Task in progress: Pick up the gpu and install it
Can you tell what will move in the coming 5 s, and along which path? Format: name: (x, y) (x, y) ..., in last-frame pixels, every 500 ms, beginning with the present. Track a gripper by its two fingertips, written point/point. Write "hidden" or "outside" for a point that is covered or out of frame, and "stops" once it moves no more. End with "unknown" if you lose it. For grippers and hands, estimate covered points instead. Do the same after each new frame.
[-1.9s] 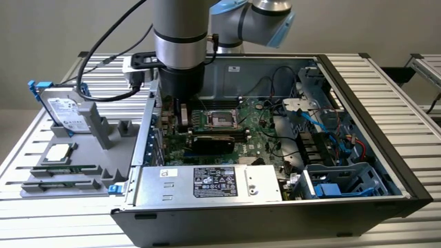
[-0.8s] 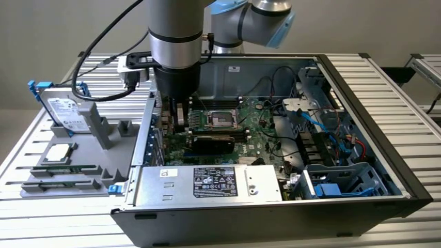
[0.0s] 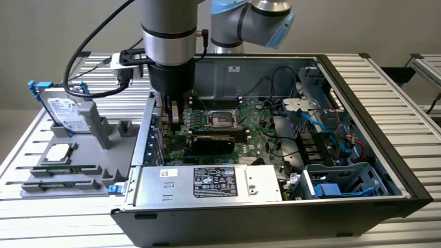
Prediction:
gripper: (176, 129)/(176, 129) (173, 128)/(173, 128) (171, 127)/(171, 127) (169, 126)/(169, 126) (168, 126)/(168, 126) stops

